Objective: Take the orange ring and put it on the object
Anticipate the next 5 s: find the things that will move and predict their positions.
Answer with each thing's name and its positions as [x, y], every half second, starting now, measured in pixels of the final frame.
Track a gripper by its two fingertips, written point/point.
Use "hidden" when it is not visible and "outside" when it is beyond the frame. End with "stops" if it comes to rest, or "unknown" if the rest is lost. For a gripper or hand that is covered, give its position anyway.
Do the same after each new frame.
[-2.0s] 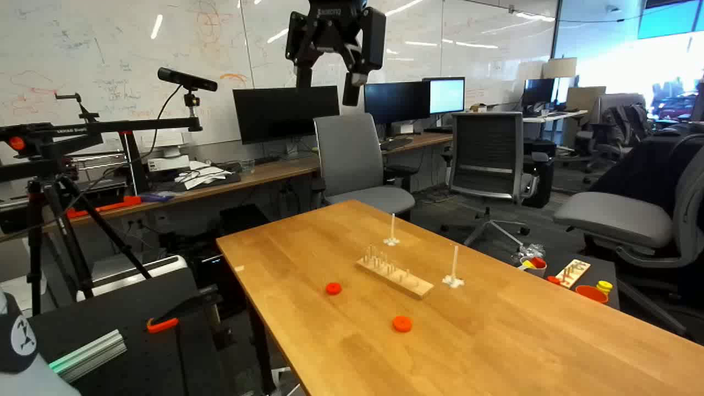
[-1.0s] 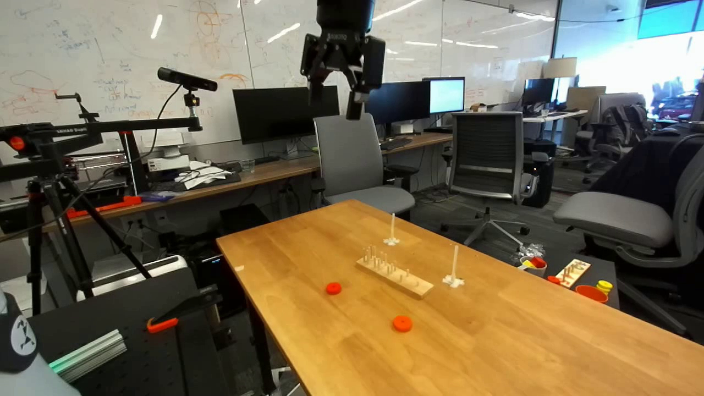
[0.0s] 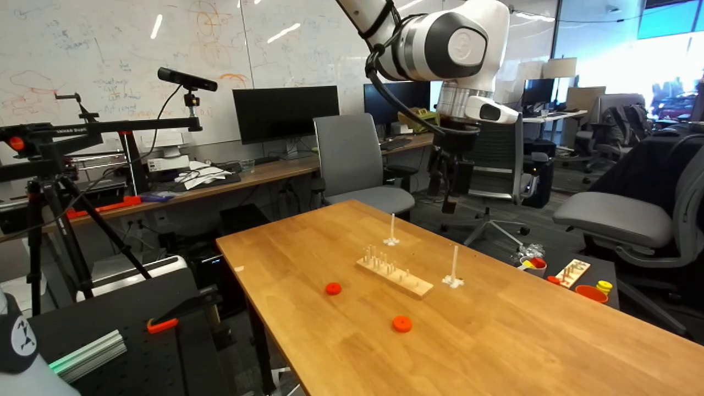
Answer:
gripper: [448, 212]/[433, 197] [444, 223]/[430, 207] [453, 264]/[440, 245] [451, 306]/[440, 285] [440, 328]/[429, 306] [447, 346]/[429, 319] [448, 364]/[419, 337] [448, 357]/[415, 331] [435, 353]/[402, 327] [423, 350]/[388, 323] [413, 336]/[379, 310]

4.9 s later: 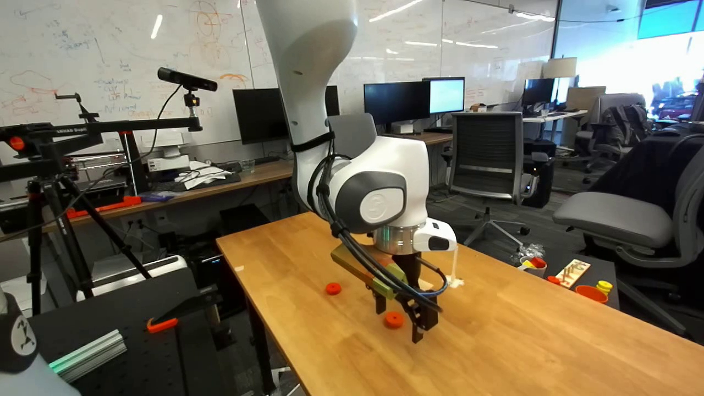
gripper: [415, 337]/[381, 312] [400, 320]/[369, 298] [406, 305]/[379, 284] [415, 324]/[394, 304] [405, 334]/[384, 315] [401, 335]/[384, 319] [403, 335]/[392, 325] [415, 333]/[392, 314] [420, 329]/[395, 308] [422, 335]/[395, 311] [421, 338]/[397, 318]

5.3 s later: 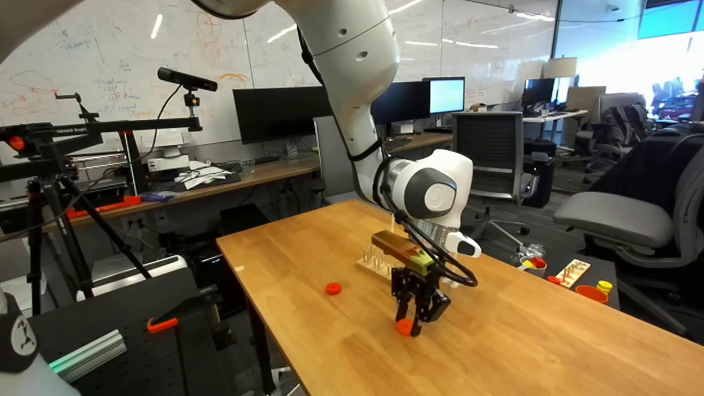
orange ring: [406, 327] [402, 323] [392, 288] [390, 263] [394, 255] [400, 262] [401, 268] [401, 268] [402, 269] [402, 275] [403, 282]
gripper: [415, 333]/[400, 321] [410, 330]/[397, 318] [399, 295]/[388, 283] [395, 270]/[386, 259] [397, 257]/[390, 248] [409, 267]/[402, 257] [402, 276]/[396, 266] [403, 276]/[396, 266] [407, 276]/[400, 266] [407, 283]/[401, 273] [412, 284]/[402, 268]

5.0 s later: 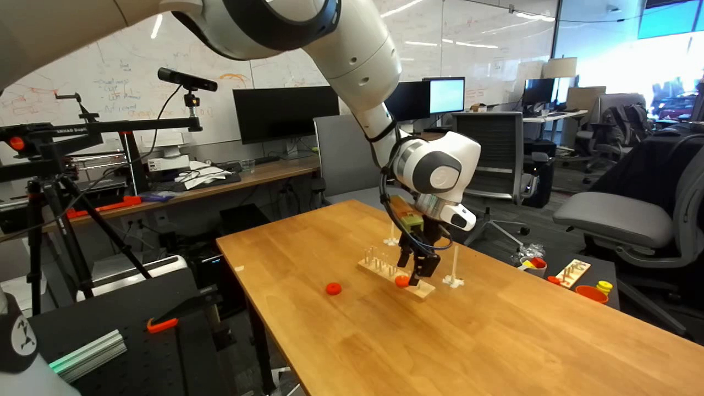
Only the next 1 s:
gripper: [412, 284]/[402, 268] [441, 265]/[423, 245] [445, 247]/[426, 231]

